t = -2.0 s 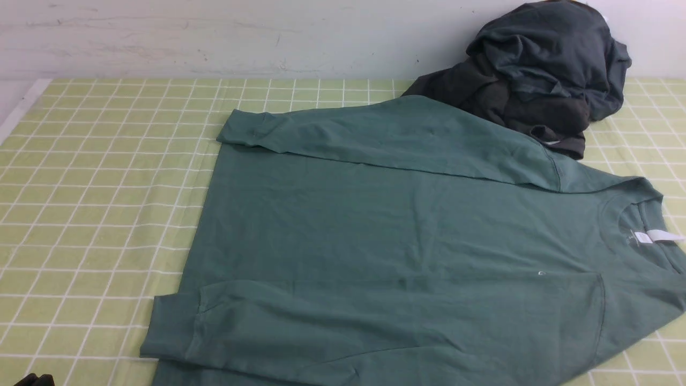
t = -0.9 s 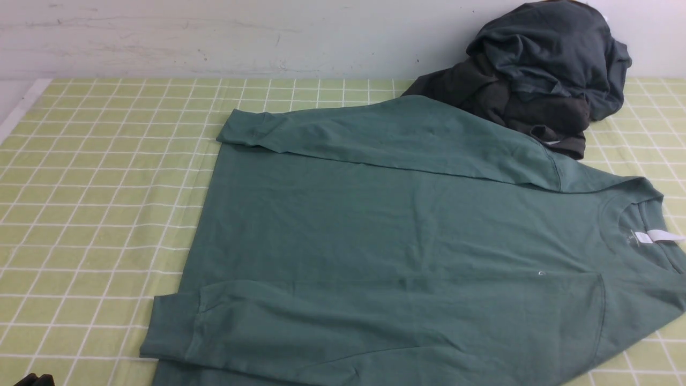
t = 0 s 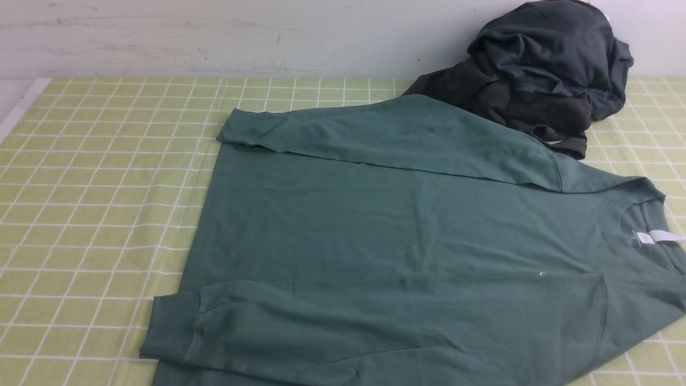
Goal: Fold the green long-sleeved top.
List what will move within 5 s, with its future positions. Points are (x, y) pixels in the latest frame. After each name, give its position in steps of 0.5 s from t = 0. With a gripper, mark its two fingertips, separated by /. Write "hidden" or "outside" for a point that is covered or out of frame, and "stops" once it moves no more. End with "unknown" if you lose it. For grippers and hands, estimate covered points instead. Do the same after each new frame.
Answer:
robot's left gripper: outside outside (126, 298)/(150, 300) (170, 300)/(175, 300) (196, 142)/(199, 143) (219, 138)/(237, 140) (226, 133)/(242, 134) (210, 97)/(212, 97) (182, 227)/(187, 228) (155, 344)/(180, 367) outside
robot's right gripper: outside outside (618, 327)/(618, 327) (600, 318)/(600, 318) (601, 313)/(601, 313) (600, 305)/(600, 305) (602, 305)/(602, 305) (602, 305)/(602, 305) (600, 309)/(600, 309) (601, 329)/(601, 329) (573, 335)/(573, 335)

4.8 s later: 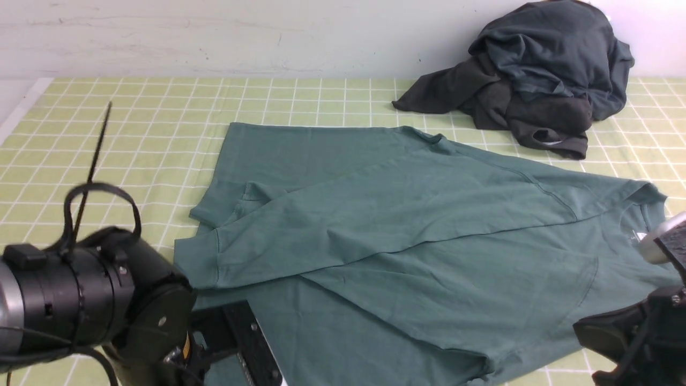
green long-sleeved top: (403, 259) (408, 255) (412, 252) (412, 252) (411, 250) (401, 216) (403, 190) (417, 184) stops
robot's left gripper: outside outside (172, 351)/(172, 352) (172, 351)/(172, 351) (172, 351)/(172, 351) (167, 262)/(167, 262) (215, 78)/(217, 79) (201, 105)/(230, 112) (264, 140)/(265, 140) (225, 28)/(225, 28) (110, 158)/(110, 158)
robot's right gripper: (584, 332)/(584, 332) (558, 332)/(558, 332) (548, 337)/(549, 334) (607, 359)/(600, 335) (599, 323)/(599, 318) (603, 257)/(604, 255) (562, 136)/(564, 134) (533, 145)/(540, 140) (432, 125)/(432, 125) (546, 70)/(553, 68) (650, 193)/(680, 197)

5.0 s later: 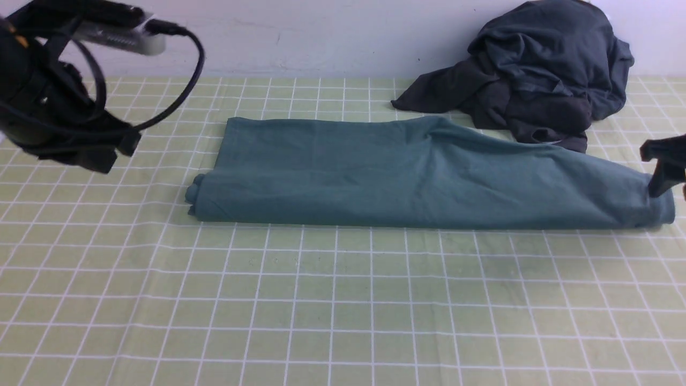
green long-sleeved top: (420, 180) (420, 180) (485, 183) (447, 178) (435, 181) (430, 187) stops
robot's left gripper: (110, 158)/(110, 158) (50, 157)/(50, 157) (22, 289)/(23, 289) (38, 259)/(39, 259) stops
robot's right gripper: (650, 193)/(680, 197) (632, 217)/(656, 223) outside (438, 65)/(440, 64) (327, 143)/(348, 133) (308, 192)/(314, 192) (392, 23)/(398, 18) (574, 201)/(574, 201) outside (679, 350)/(679, 350) outside

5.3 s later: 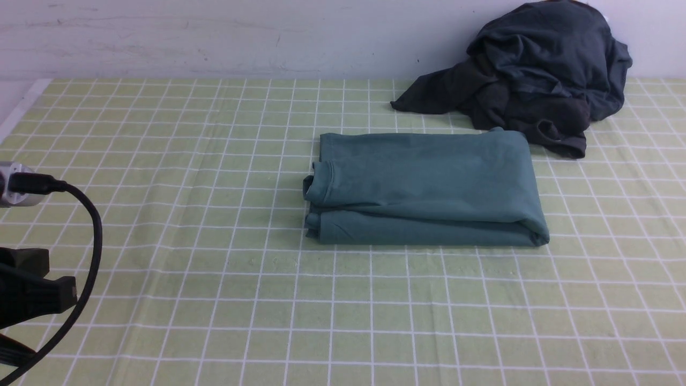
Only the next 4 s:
robot's left gripper: (43, 258)/(43, 258) (27, 287)/(27, 287) (23, 382)/(23, 382) (29, 384)/(29, 384) stops

